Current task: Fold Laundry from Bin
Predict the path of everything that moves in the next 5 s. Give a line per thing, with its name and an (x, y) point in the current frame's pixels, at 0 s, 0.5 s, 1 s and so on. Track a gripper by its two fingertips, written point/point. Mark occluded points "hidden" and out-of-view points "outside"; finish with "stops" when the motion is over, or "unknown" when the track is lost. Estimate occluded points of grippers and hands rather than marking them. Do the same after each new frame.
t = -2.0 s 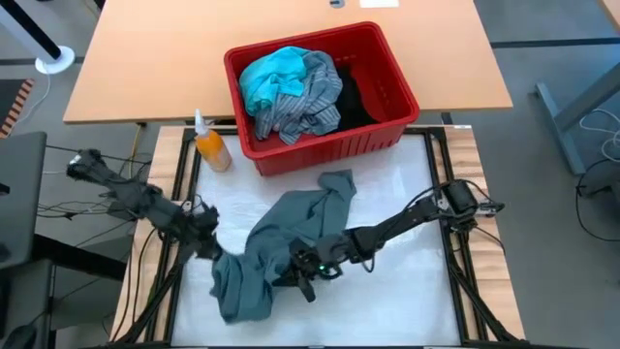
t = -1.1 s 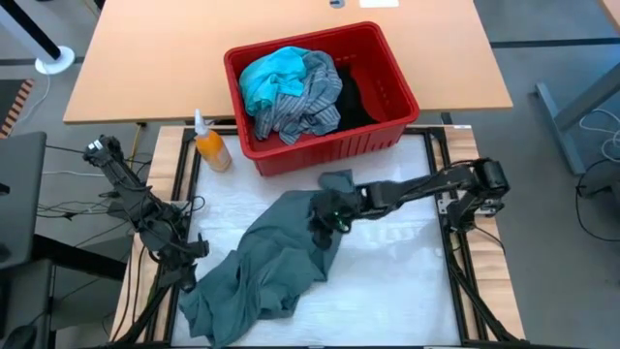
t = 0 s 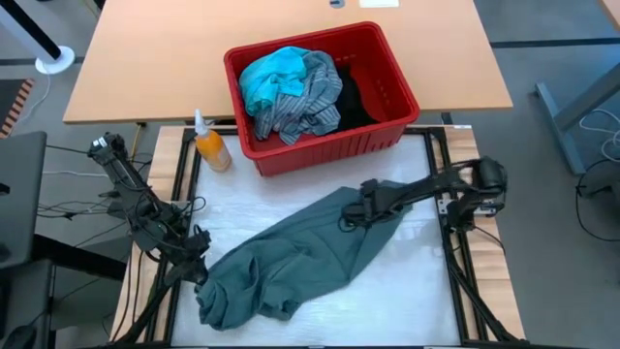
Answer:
dark green trousers: (294, 256) (289, 259) (283, 261) (277, 264) (276, 264) (276, 264) (275, 265) (276, 264) (276, 263) (278, 263) (287, 264)
robot's left gripper: (211, 287)/(211, 287) (203, 286)/(203, 286) (170, 289)/(169, 295) (178, 285)/(177, 291) (162, 279)/(161, 286) (208, 249)/(204, 260) (217, 242)/(214, 255) (237, 239)/(238, 250) (237, 235)/(241, 245) (239, 229)/(244, 239) (239, 230)/(243, 240)
robot's right gripper: (370, 199)/(373, 197) (362, 181)/(366, 179) (356, 195)/(360, 193) (373, 199)/(378, 196) (376, 184)/(390, 179) (394, 189)/(408, 191) (393, 190)/(393, 190) (397, 149)/(398, 149) (403, 225)/(404, 225) (415, 250)/(418, 249) (406, 211)/(419, 207)

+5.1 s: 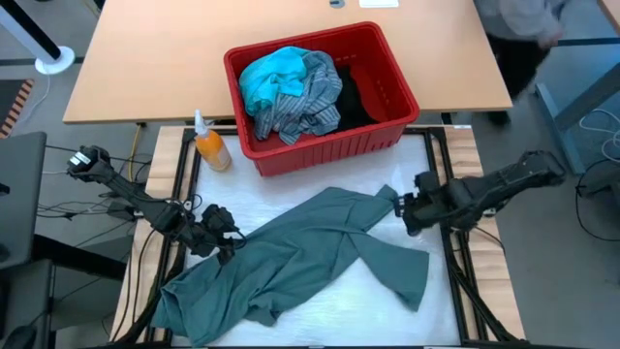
robot's left gripper: (240, 231)/(244, 241) (242, 233)/(245, 243) (242, 234)/(246, 243) (242, 232)/(247, 240) (241, 237)/(247, 246) (245, 242)/(250, 252) (244, 246)/(248, 255) stops
robot's right gripper: (406, 199)/(420, 196) (381, 188)/(393, 185) (382, 197)/(391, 192) (392, 180)/(393, 179) (400, 166)/(401, 166) (398, 208)/(401, 208) (390, 226)/(394, 225) (400, 197)/(411, 197) (400, 194)/(412, 193) (398, 193)/(398, 193) (406, 160)/(406, 160)

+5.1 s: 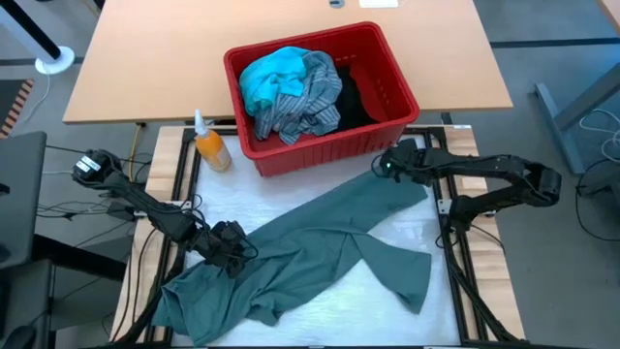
robot's left gripper: (244, 250)/(249, 260) (242, 257)/(246, 266) (242, 259)/(245, 269) (245, 254)/(246, 266) (247, 252)/(247, 263) (245, 255)/(246, 266) (249, 266)/(249, 276) (260, 263)/(262, 274) (243, 278)/(246, 289) (232, 288)/(237, 298) (221, 295)/(224, 308)
robot's right gripper: (408, 157)/(408, 157) (405, 155)/(412, 153) (378, 173)/(386, 166) (411, 252)/(417, 244) (425, 261)/(437, 254) (429, 268)/(437, 262) (432, 254)/(433, 253) (413, 205)/(414, 204) (419, 155)/(419, 155) (422, 149)/(423, 148) (418, 151)/(419, 151)

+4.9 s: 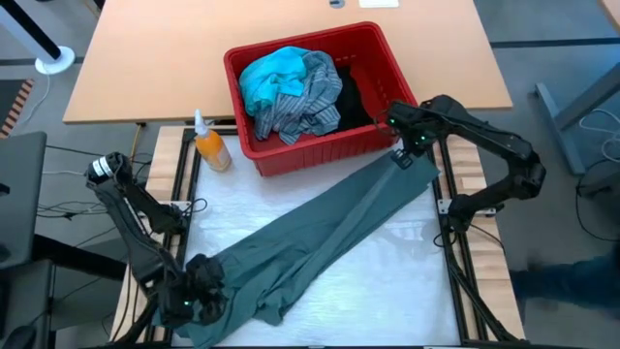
robot's left gripper: (225, 287)/(229, 299) (198, 306)/(201, 319) (185, 286)/(191, 299) (177, 304)/(181, 312) (179, 297)/(179, 297) (178, 305)/(178, 305) (181, 293)/(181, 293) (200, 271)/(200, 271) (215, 259)/(215, 259) (222, 255)/(222, 255) (223, 254)/(223, 255)
robot's right gripper: (418, 151)/(419, 150) (418, 151)/(419, 151) (418, 152)/(418, 152) (413, 157)/(414, 157) (404, 193)/(404, 192) (425, 249)/(426, 248) (447, 284)/(448, 283) (404, 201)/(404, 200) (413, 222)/(413, 221) (451, 256)/(451, 250) (429, 246)/(434, 231)

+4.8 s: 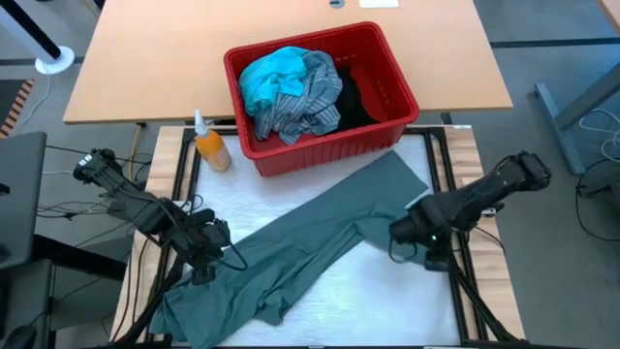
robot's left gripper: (222, 255)/(222, 255) (222, 254)/(222, 257) (215, 262)/(215, 265) (215, 264)/(218, 272) (232, 261)/(236, 268) (242, 253)/(246, 260) (243, 269)/(243, 269) (212, 269)/(212, 269) (215, 297)/(215, 297) (210, 323)/(210, 323) (207, 297)/(207, 297)
robot's right gripper: (448, 260)/(448, 244) (423, 221)/(430, 208) (422, 221)/(428, 209) (424, 218)/(424, 218) (425, 216)/(425, 216) (425, 218)/(425, 217) (426, 200)/(426, 199) (433, 169)/(434, 168) (428, 172)/(428, 171) (415, 172)/(415, 171) (402, 164)/(402, 164)

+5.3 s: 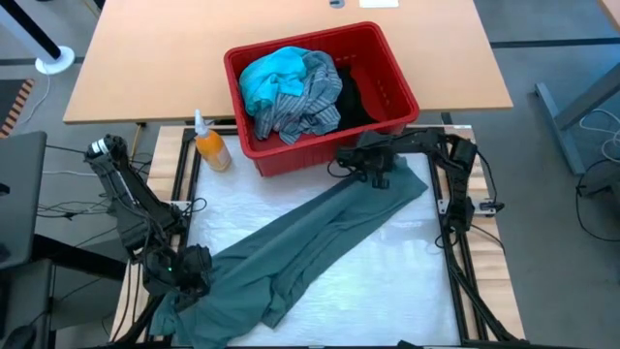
robot's left gripper: (207, 294)/(207, 294) (206, 292)/(206, 292) (210, 284)/(210, 284) (210, 279)/(210, 279) (209, 280)/(209, 280) (210, 279)/(210, 279) (209, 279)/(209, 279) (218, 270)/(218, 270) (207, 252)/(207, 252) (211, 260)/(211, 260) (213, 259)/(213, 259)
robot's right gripper: (395, 161)/(395, 160) (393, 157)/(395, 149) (394, 182)/(405, 172) (411, 194)/(426, 191) (411, 191)/(422, 190) (409, 192)/(419, 190) (414, 186)/(414, 186) (428, 176)/(429, 176) (427, 180)/(428, 180) (427, 182)/(429, 181) (430, 185)/(436, 179)

